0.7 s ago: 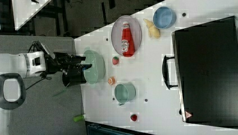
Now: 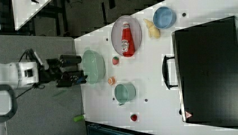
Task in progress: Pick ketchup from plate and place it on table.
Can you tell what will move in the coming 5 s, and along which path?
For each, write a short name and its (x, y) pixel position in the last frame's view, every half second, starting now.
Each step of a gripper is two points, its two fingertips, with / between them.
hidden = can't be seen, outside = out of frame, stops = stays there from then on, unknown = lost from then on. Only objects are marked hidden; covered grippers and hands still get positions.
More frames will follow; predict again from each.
red ketchup bottle: (128, 41) (128, 41) (128, 40) (128, 38) (128, 37) (127, 38) (127, 39) (119, 42) (106, 43) (105, 49) (124, 63)
black robot gripper: (83, 72)/(87, 78) (102, 62)/(110, 67) (113, 53)/(121, 58) (122, 46)/(128, 50) (130, 39)/(135, 42) (131, 39)/(135, 41) (130, 40)/(135, 43) (122, 45)/(128, 48) (110, 49)/(116, 51) (109, 56)/(116, 57) (127, 69)/(133, 70)

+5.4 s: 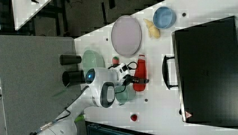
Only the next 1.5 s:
red ketchup bottle: (140, 75) (143, 73) (145, 72) (145, 72)
black robot gripper: (144, 79)/(149, 81) (126, 64)/(135, 68) (106, 51)/(117, 59) (79, 47)/(89, 58)

